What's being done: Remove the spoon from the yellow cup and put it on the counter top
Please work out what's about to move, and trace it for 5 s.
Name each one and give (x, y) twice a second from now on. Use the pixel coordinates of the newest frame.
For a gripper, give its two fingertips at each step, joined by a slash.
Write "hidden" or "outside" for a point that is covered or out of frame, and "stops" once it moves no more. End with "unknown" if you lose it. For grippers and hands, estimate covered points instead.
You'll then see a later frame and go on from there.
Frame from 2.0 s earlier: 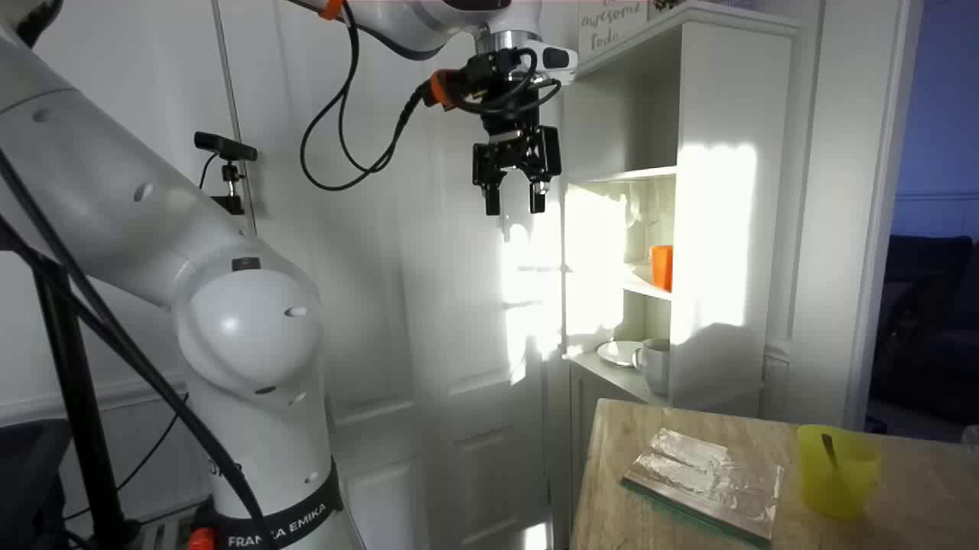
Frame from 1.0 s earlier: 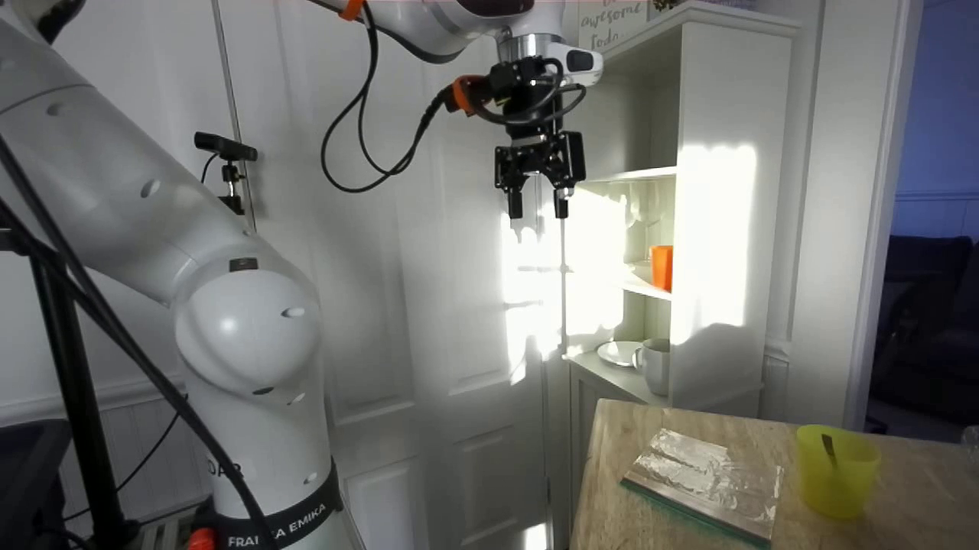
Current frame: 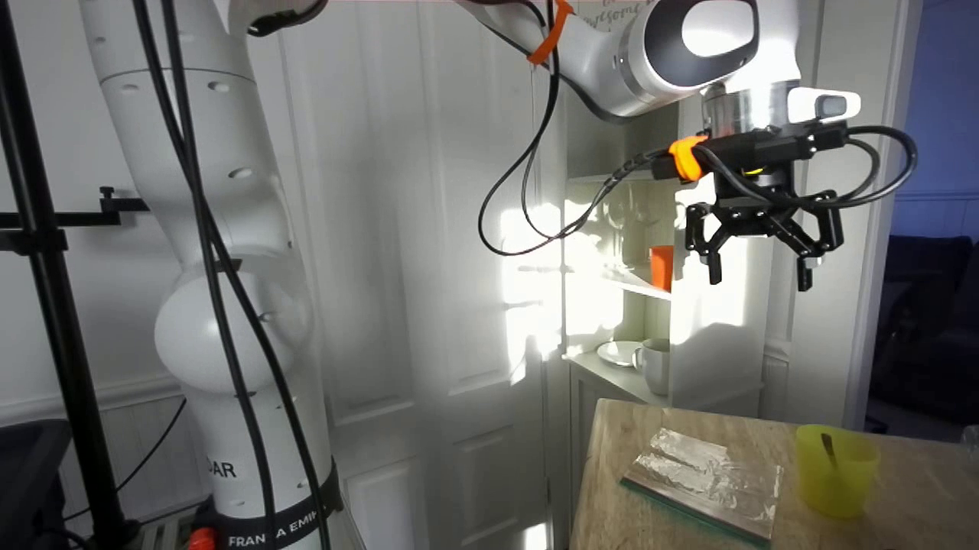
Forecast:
metal spoon: (835, 466) (835, 466) (835, 466) (835, 466) (835, 466) (835, 466) (835, 467) (835, 467) (837, 449) (838, 429) (842, 383)
yellow cup: (837, 471) (837, 471) (837, 471) (837, 471) (837, 471) (837, 471) (837, 471) (837, 471) (847, 472) (858, 473) (860, 474)
gripper: (801, 287)/(720, 283) (833, 303)/(745, 296) (850, 341)/(759, 328) (876, 404)/(780, 378) (884, 439)/(787, 406) (869, 451)/(789, 420) (853, 457)/(797, 435) (842, 454)/(819, 445) (838, 448)/(829, 445) (838, 419)/(829, 416) (838, 368)/(830, 366)

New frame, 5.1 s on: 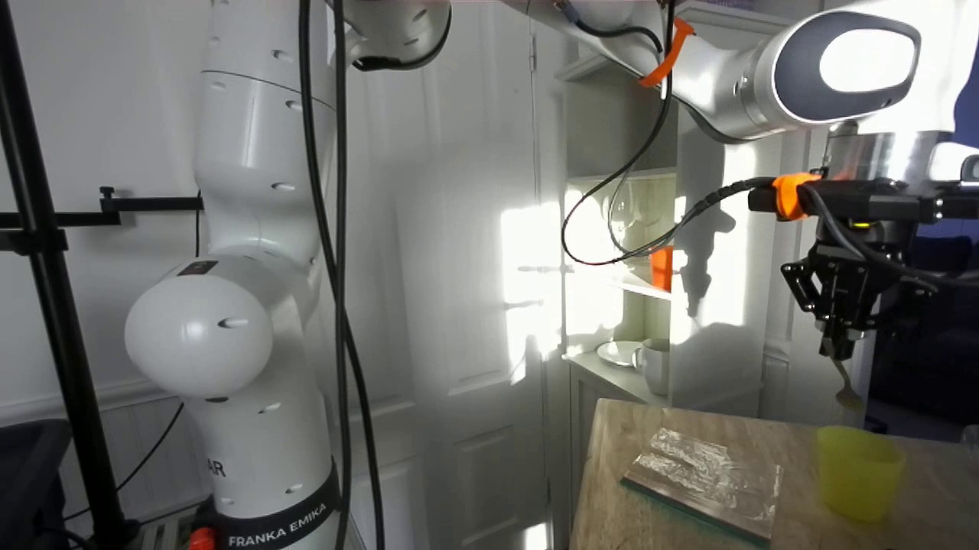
gripper: (840, 361)/(832, 359) (911, 325)/(901, 322) outside/(973, 381) (959, 449)/(949, 442) (948, 458)/(938, 452) (953, 487)/(943, 480) (919, 513)/(910, 506) (918, 541)/(909, 533) (916, 546)/(907, 538) outside/(886, 526) outside/(864, 485)

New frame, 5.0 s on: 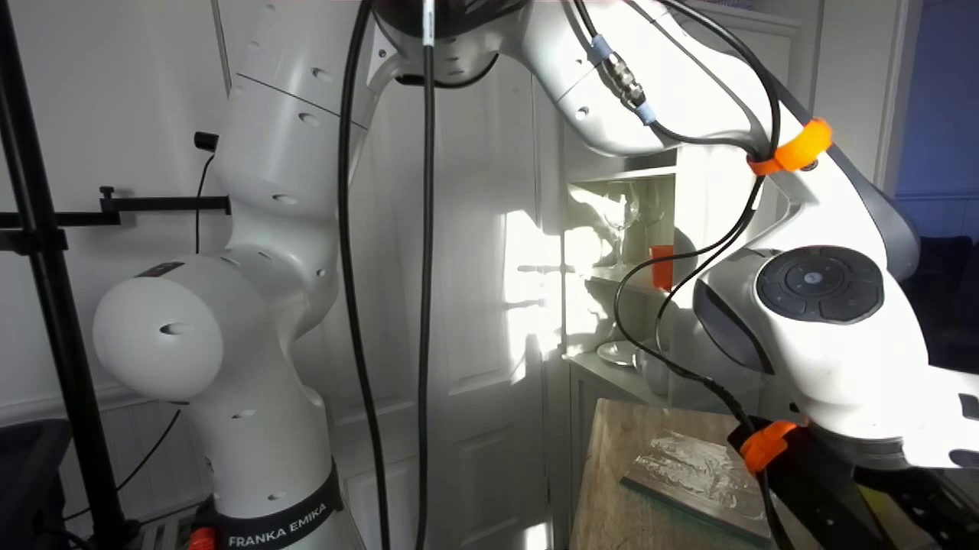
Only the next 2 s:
gripper: outside/(864, 485) outside/(887, 422) outside/(875, 440) outside/(828, 483) (880, 508)/(776, 440)

